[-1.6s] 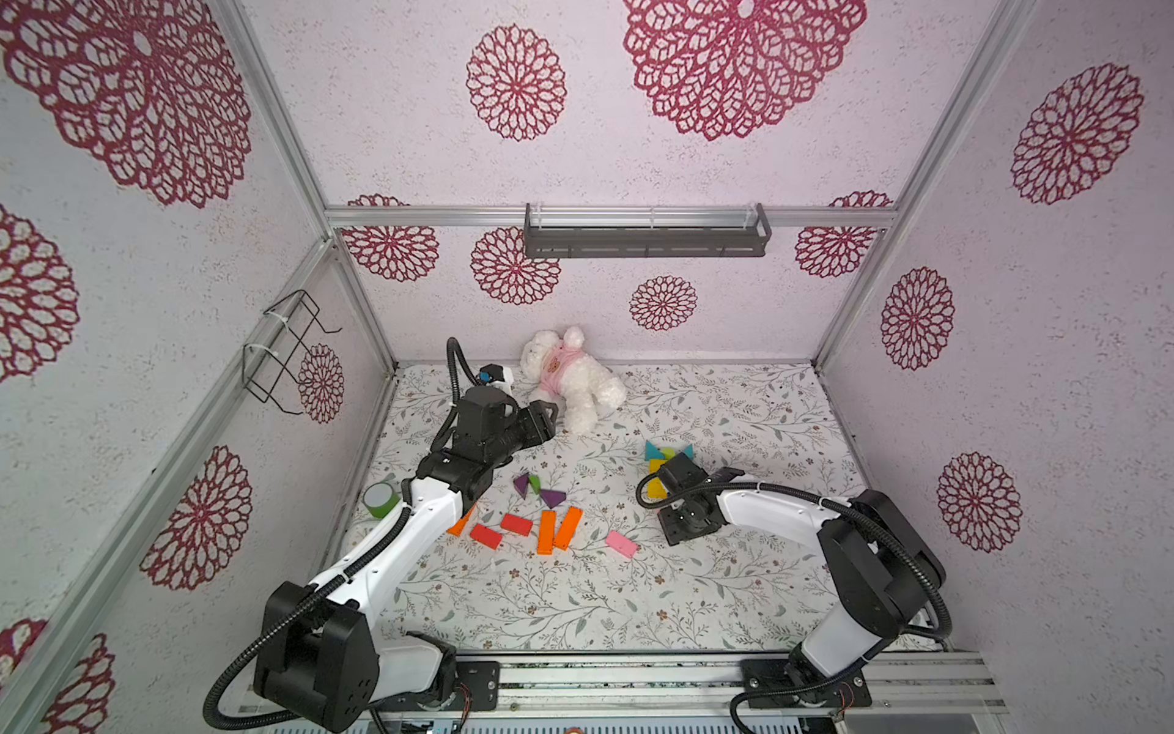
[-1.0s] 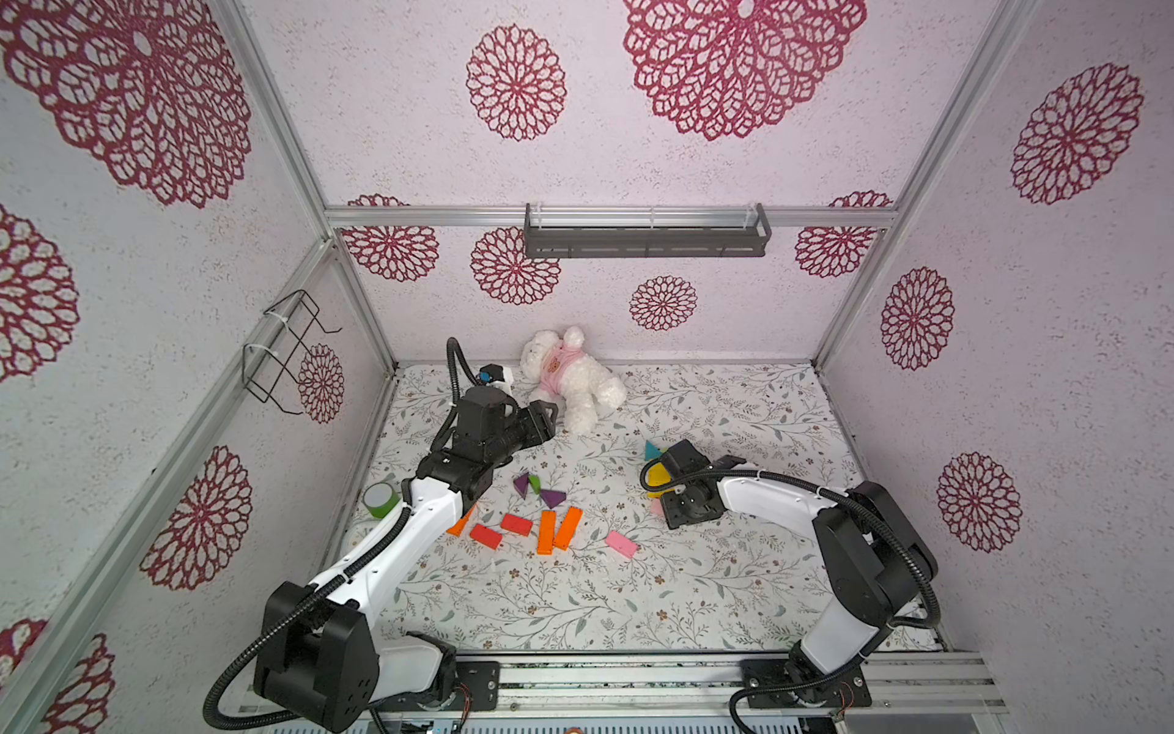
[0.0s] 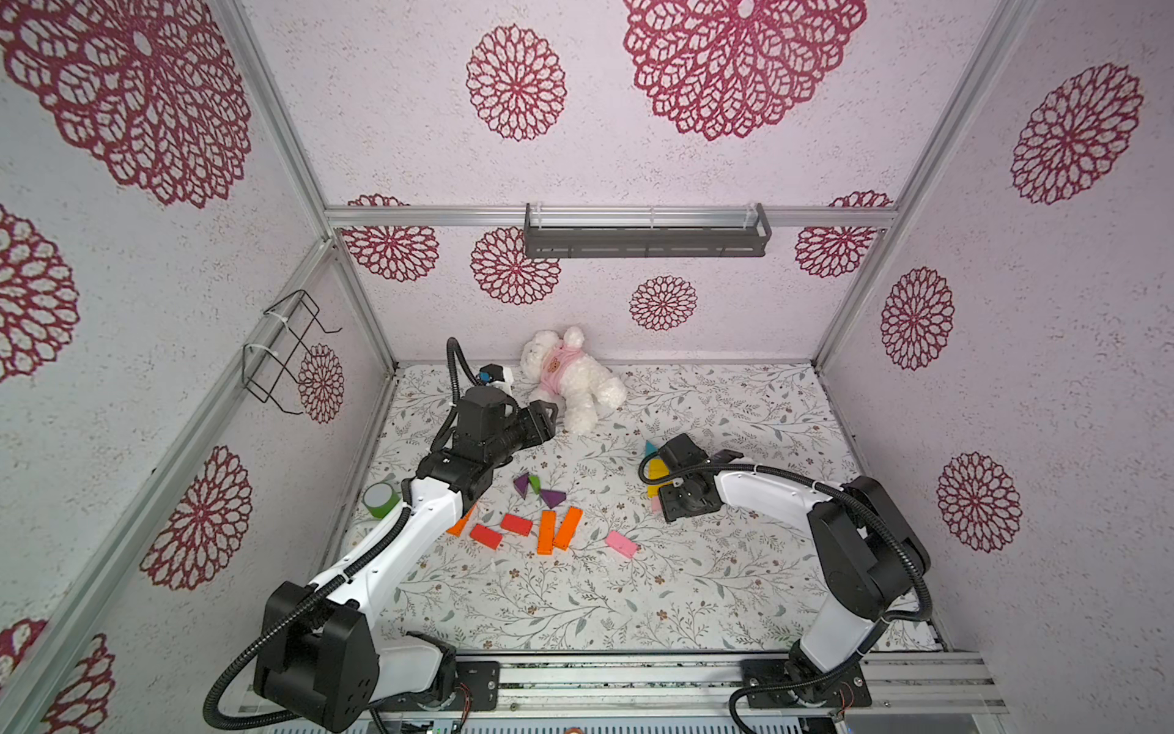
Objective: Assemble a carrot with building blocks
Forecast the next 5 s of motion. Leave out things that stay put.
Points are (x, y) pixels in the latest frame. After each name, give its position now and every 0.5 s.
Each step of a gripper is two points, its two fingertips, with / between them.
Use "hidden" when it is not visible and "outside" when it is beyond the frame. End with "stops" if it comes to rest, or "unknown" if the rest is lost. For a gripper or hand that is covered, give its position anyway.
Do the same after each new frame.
pink rectangular block: (622, 543) (622, 543) (622, 543) (622, 543) hidden hidden hidden (666, 527) stops
robot's left gripper: (530, 416)/(557, 408) (510, 414)/(546, 402) (451, 414)/(488, 387) (469, 419)/(506, 393) stops
robot's right gripper: (668, 510)/(696, 504) (643, 513)/(670, 502) (624, 522)/(650, 507) (603, 544)/(625, 524) (611, 549)/(623, 537) (648, 545)/(658, 536) (656, 541)/(676, 525) (673, 545)/(693, 531) (670, 535)/(692, 523) stops

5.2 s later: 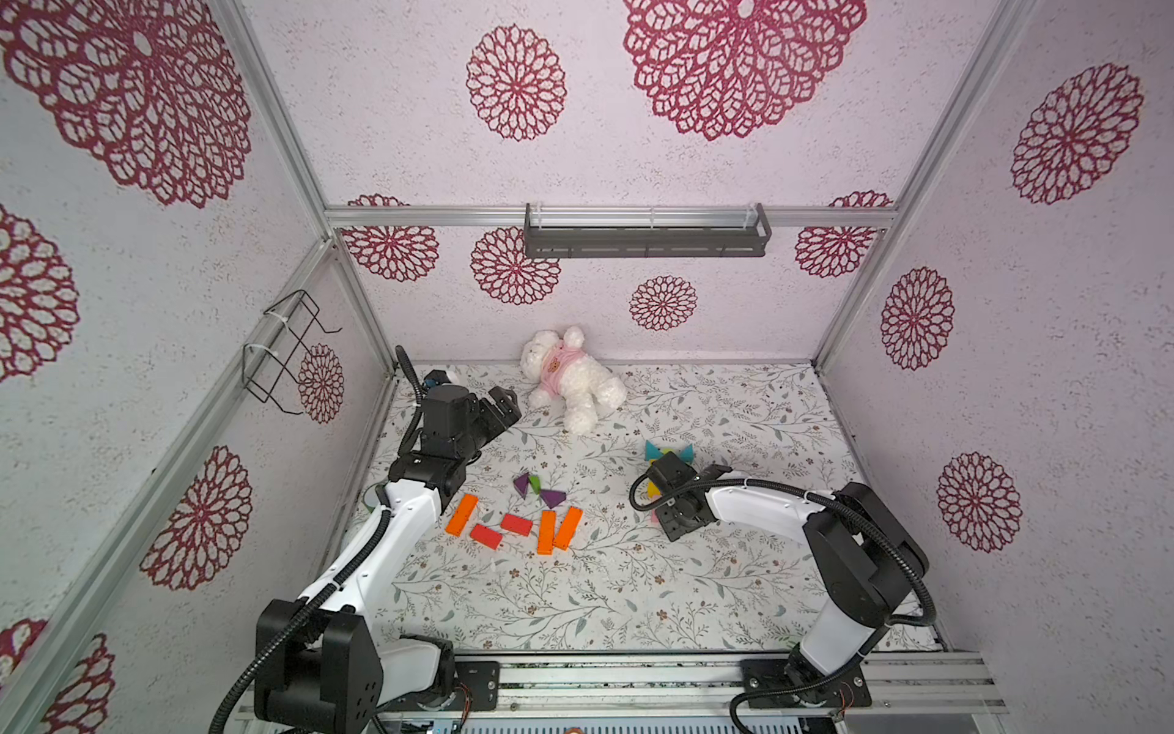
robot's left gripper: (478, 421)/(513, 394) (478, 421)/(513, 394) (455, 401)/(495, 376) (452, 448)/(491, 424) (468, 469)/(508, 450) stops
robot's right gripper: (670, 526)/(696, 514) (672, 524)/(697, 512) (692, 438)/(725, 432) (699, 436)/(729, 433) (669, 440)/(706, 434) (660, 432)/(695, 426) (660, 439)/(695, 432) (660, 439)/(695, 433) (662, 443)/(696, 436) (663, 445)/(697, 439) (668, 429)/(704, 426)

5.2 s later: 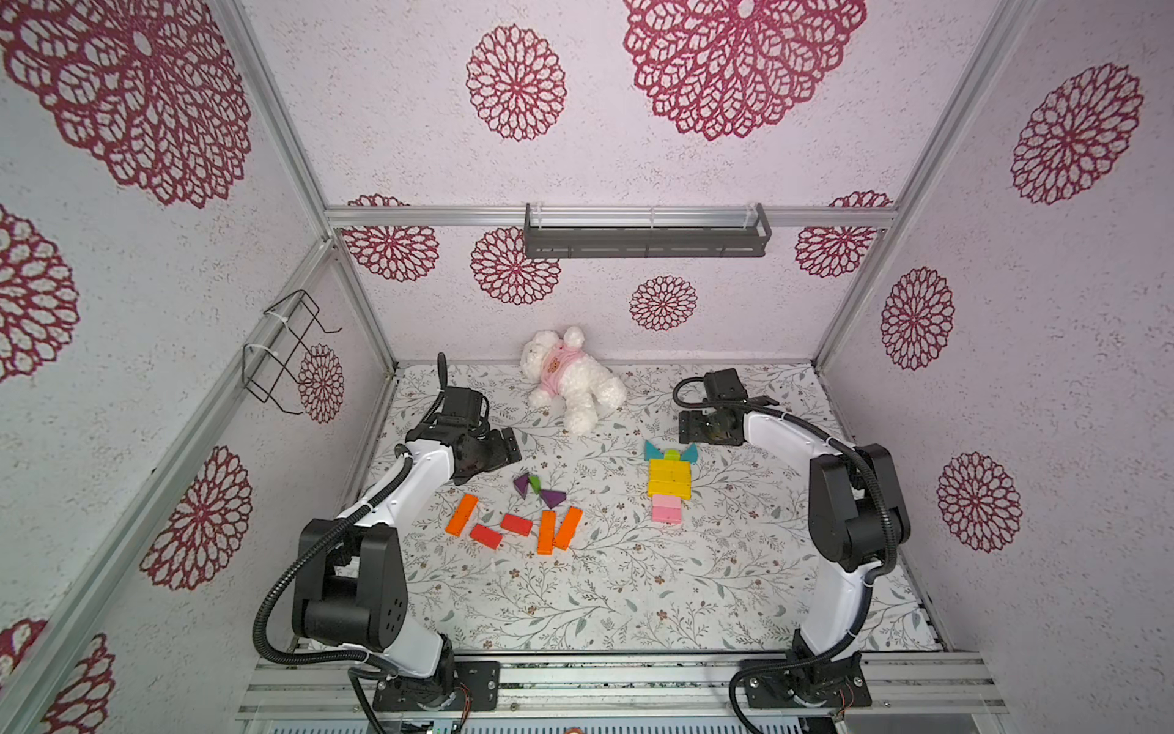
purple triangular block: (521, 484) (521, 484) (521, 484) (521, 484) (521, 484) (521, 484) (521, 483) (519, 477) hidden hidden (572, 475)
robot's left gripper: (478, 469)/(518, 452) (508, 477)/(535, 477) (512, 476)/(533, 479) (512, 483)/(532, 485) (511, 487)/(528, 489) (511, 483)/(530, 486) (514, 480)/(528, 482) (513, 475)/(527, 477) (549, 445)/(563, 443) (570, 466)/(584, 461) (562, 482)/(577, 474)
robot's right gripper: (679, 431)/(715, 433) (697, 430)/(735, 435) (700, 437)/(740, 441) stops

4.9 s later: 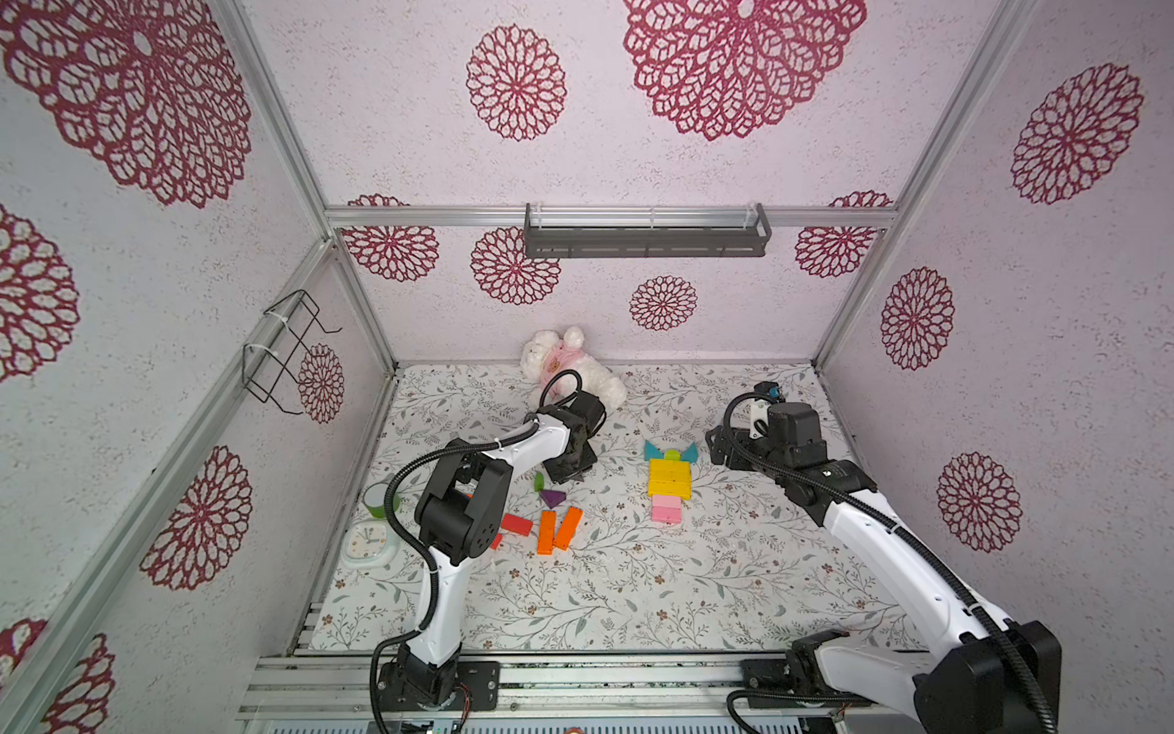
robot's left gripper: (565, 476)/(578, 469) (563, 479)/(581, 470) (544, 437)/(568, 425) (441, 425)/(466, 405) (449, 423)/(470, 399) stops
robot's right gripper: (707, 436)/(747, 440) (709, 437)/(749, 440) (685, 441)/(726, 440) (587, 487)/(620, 472) (569, 483)/(601, 468) (575, 485)/(607, 469) (583, 481)/(615, 466) (578, 481)/(608, 466) (535, 461)/(561, 450) (529, 477)/(556, 465) (529, 481)/(550, 472)

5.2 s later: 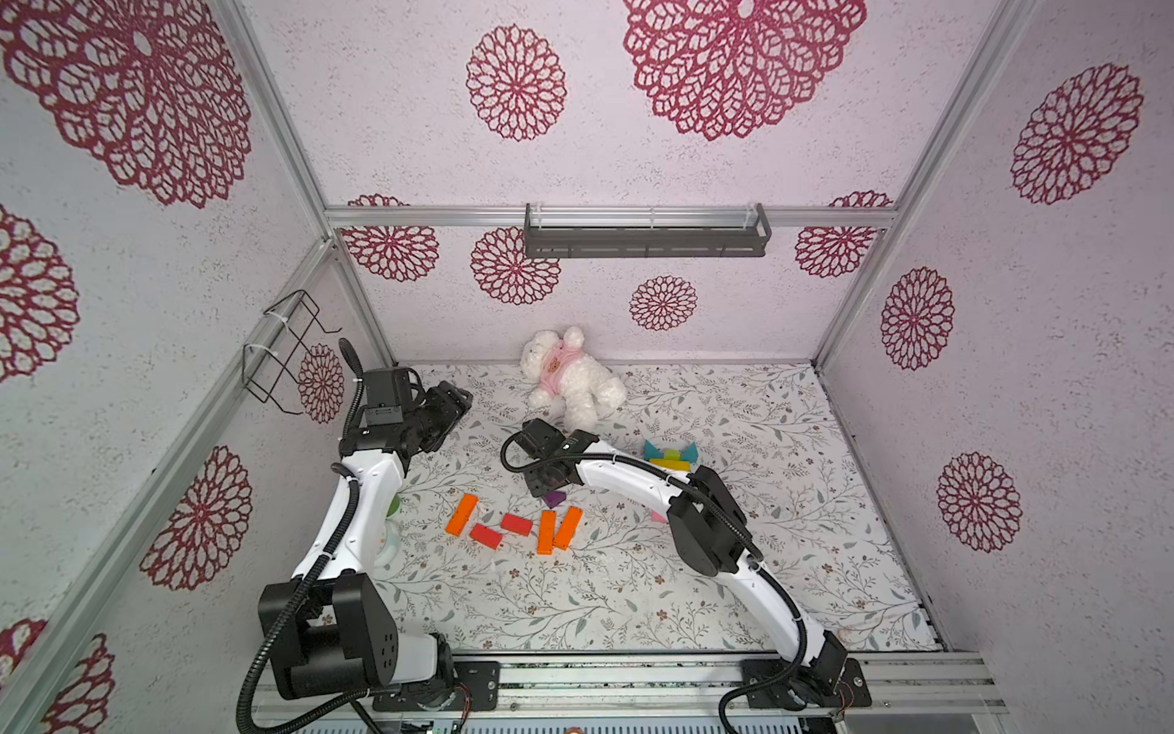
robot's right gripper: (531, 484)/(549, 477) (532, 484)/(545, 478) (534, 484)/(542, 481) (538, 466)/(546, 462) (610, 461)/(617, 457) (605, 475)/(611, 471) (599, 481)/(605, 476) (593, 482)/(603, 473) (602, 487)/(611, 478) (606, 483)/(612, 478) (602, 476)/(607, 471)

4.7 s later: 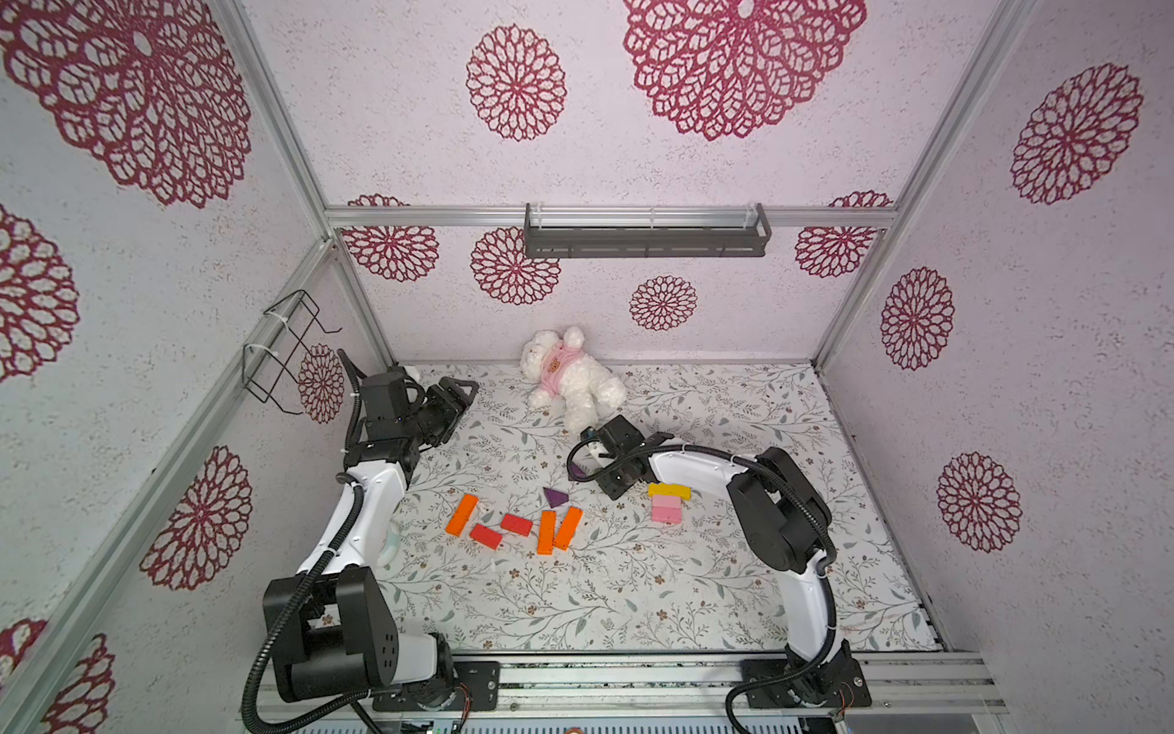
robot's right gripper: (606, 483)/(612, 478) (601, 477)/(606, 472) (599, 476)/(607, 470) (594, 449)/(602, 447) (593, 466)/(608, 464) (599, 461)/(613, 459) (599, 490)/(616, 484) stops

